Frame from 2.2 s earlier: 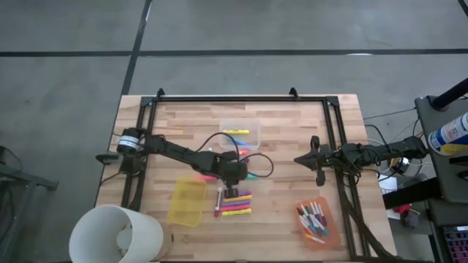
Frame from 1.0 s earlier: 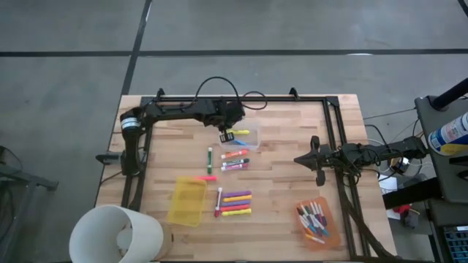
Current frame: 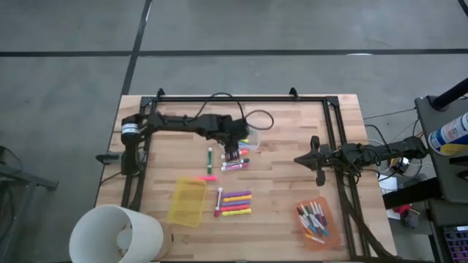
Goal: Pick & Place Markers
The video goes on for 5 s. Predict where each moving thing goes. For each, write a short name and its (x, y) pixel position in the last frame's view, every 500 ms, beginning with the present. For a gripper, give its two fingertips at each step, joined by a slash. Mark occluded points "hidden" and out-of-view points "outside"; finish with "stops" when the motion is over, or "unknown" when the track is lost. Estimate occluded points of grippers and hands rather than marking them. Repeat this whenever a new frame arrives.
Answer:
robot's left gripper: (235, 138)/(237, 144) (240, 162)/(240, 170) (240, 172)/(241, 179) (240, 185)/(241, 193) (237, 189)/(238, 196) (234, 186)/(234, 193) (240, 187)/(240, 189) (242, 163)/(242, 166) (235, 136)/(235, 139) (234, 130)/(235, 133) (233, 130)/(235, 136)

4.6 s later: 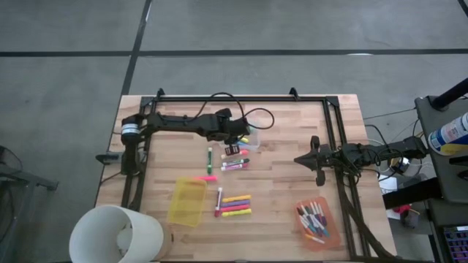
robot's left gripper: (233, 129)/(235, 133) (234, 135)/(236, 141) (240, 164)/(241, 170) (242, 179)/(243, 186) (243, 185)/(243, 192) (241, 190)/(241, 196) (238, 195)/(238, 201) (237, 190)/(237, 196) (240, 182)/(240, 184) (238, 157)/(238, 159) (232, 135)/(233, 138)

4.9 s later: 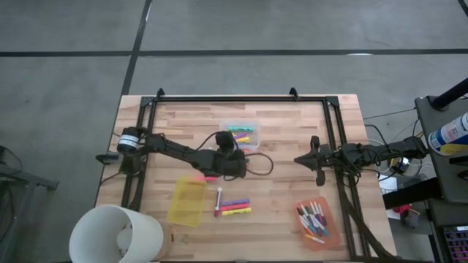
white marker with red cap: (218, 202) (218, 202) (218, 202) (218, 202) (218, 202) (218, 202) (218, 202) (218, 202) (214, 202) (209, 201) (206, 201)
robot's left gripper: (233, 139)/(234, 141) (231, 131)/(232, 134) (234, 133)/(235, 136) (233, 132)/(236, 138) (240, 137)/(242, 143) (243, 149)/(245, 156) (245, 168)/(247, 175) (242, 196)/(242, 203) (240, 202)/(240, 209) (240, 198)/(241, 204) (243, 197)/(243, 199)

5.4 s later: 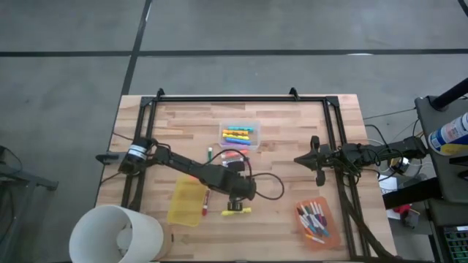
robot's left gripper: (245, 186)/(245, 188) (239, 156)/(239, 159) (235, 133)/(235, 136) (234, 129)/(235, 132) (235, 130)/(235, 132) (240, 128)/(241, 133) (240, 127)/(241, 134) (244, 153)/(245, 161) (243, 180)/(244, 189) (244, 204)/(245, 212) (241, 206)/(242, 215)

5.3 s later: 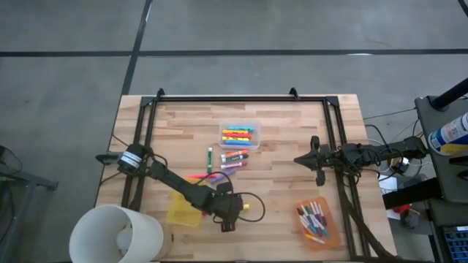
yellow highlighter: (235, 208) hidden hidden hidden hidden hidden (235, 133) hidden hidden (235, 133) (235, 133)
robot's left gripper: (239, 205)/(240, 213) (243, 204)/(244, 206) (246, 187)/(247, 190) (247, 160)/(248, 163) (242, 133)/(243, 135) (239, 125)/(240, 127) (239, 122)/(240, 125) (239, 120)/(241, 127) (243, 131)/(245, 137) (239, 162)/(241, 168) (226, 170)/(228, 176)

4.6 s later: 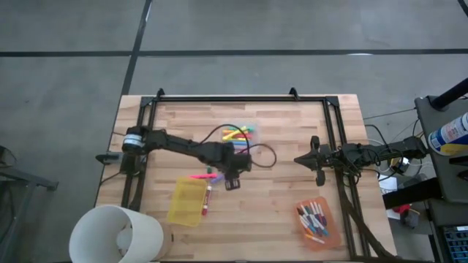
purple highlighter: (223, 176) (223, 176) (223, 176) (227, 175) hidden hidden hidden hidden hidden (242, 140) (242, 140)
robot's left gripper: (236, 165)/(237, 172) (226, 170)/(228, 177) (232, 175)/(234, 180) (237, 177)/(237, 179) (246, 167)/(246, 169) (249, 156)/(250, 159) (247, 137)/(247, 139) (243, 127)/(244, 130) (241, 123)/(243, 129) (235, 144)/(237, 151) (228, 163)/(229, 170)

